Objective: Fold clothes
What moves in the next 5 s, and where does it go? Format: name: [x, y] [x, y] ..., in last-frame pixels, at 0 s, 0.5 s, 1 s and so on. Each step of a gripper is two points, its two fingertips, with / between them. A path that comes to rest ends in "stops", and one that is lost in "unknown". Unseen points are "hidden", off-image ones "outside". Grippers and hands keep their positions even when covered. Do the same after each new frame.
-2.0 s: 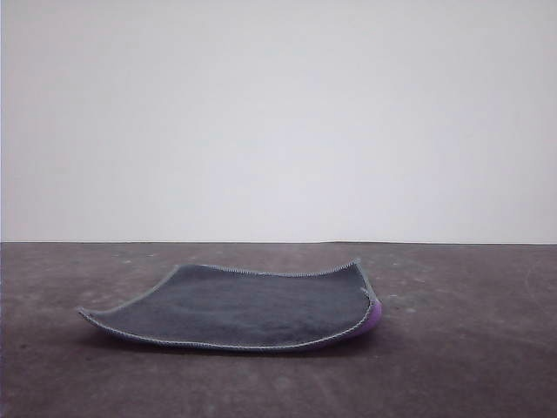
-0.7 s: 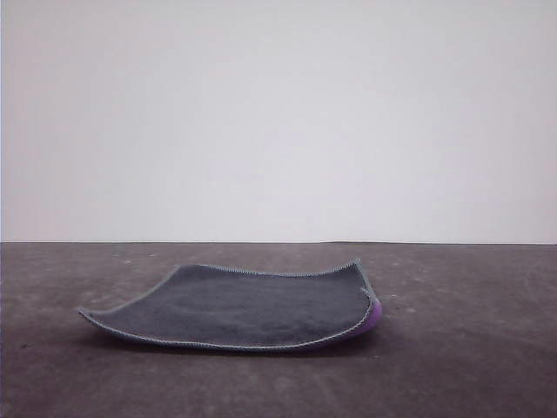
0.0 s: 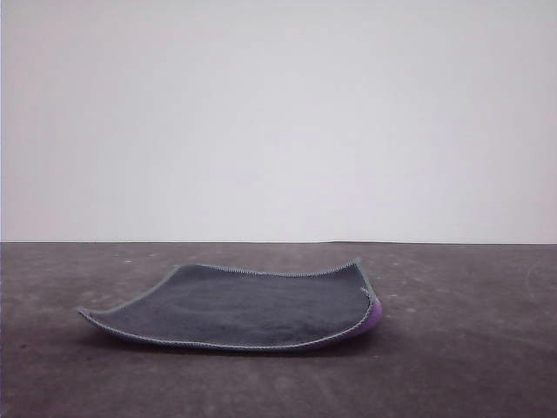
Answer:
robot's left gripper: outside outside [21, 96]/[22, 96] [99, 152]/[100, 152] [113, 200]/[113, 199] [100, 208]/[132, 187] [119, 225]/[149, 202] [162, 263]/[189, 240] [188, 273]/[213, 250] [203, 270]/[204, 269] [205, 271]/[205, 271]
robot's right gripper: outside outside outside [464, 173]/[464, 173] [439, 218]/[439, 219] [415, 205]/[456, 227] [384, 202]/[421, 226] [344, 235]/[377, 260] [331, 254]/[358, 274] [338, 262]/[338, 262] [341, 263]/[341, 264]

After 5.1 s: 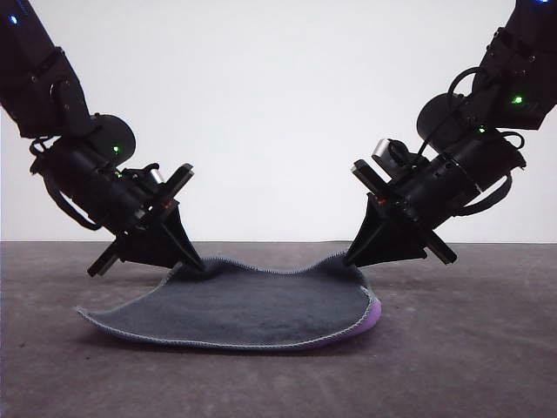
purple and grey cloth: [246, 306] [248, 298] [248, 292] [243, 289] [240, 290] [238, 307] [237, 314] stops
robot's left gripper: [203, 271]/[203, 271] [190, 253]/[190, 253] [168, 245]/[168, 245] [152, 247]/[152, 247] [135, 244]/[137, 243] [117, 262]/[153, 224] [40, 294]/[88, 272] [20, 158]/[63, 141] [8, 128]/[51, 113] stops
robot's right gripper: [343, 265]/[343, 265] [353, 246]/[353, 246] [368, 252]/[369, 252] [367, 255]/[367, 255] [375, 254]/[375, 255] [363, 238]/[389, 271] [386, 253]/[432, 295] [414, 153]/[458, 195] outside [474, 195]/[534, 236] [371, 265]/[418, 318]

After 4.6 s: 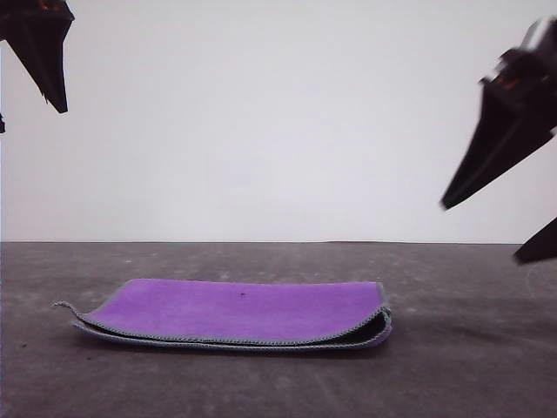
purple and grey cloth: [237, 314] [238, 314] [233, 312] [208, 305] [184, 299] [176, 303] [173, 305] stops
robot's left gripper: [10, 128]/[52, 113] [10, 128]/[52, 113] [9, 128]/[51, 113] [8, 128]/[51, 113] [6, 129]/[48, 114] [6, 129]/[49, 114] [6, 129]/[49, 114] [6, 129]/[49, 114] [6, 129]/[49, 114] [10, 127]/[53, 113] [28, 121]/[29, 121]
robot's right gripper: [452, 205]/[509, 248] [354, 268]/[399, 322] [344, 292]/[344, 292] [252, 222]/[252, 222] [155, 246]/[155, 246] [140, 258]/[140, 258] [118, 240]/[141, 273] [113, 188]/[142, 241] [190, 178]/[222, 230] [452, 204]/[504, 210] [490, 206]/[491, 206]

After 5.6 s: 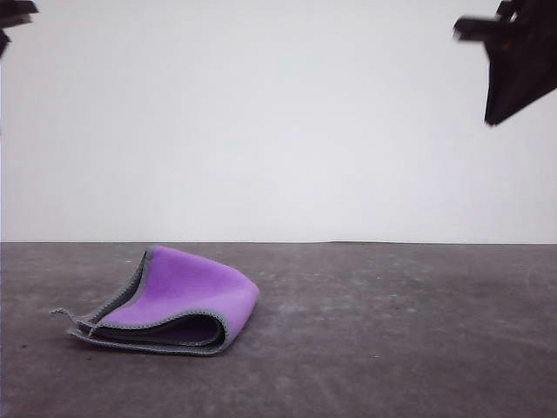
robot's right gripper: [488, 123]/[489, 123] [537, 120]/[537, 120] outside outside outside outside outside outside outside stops

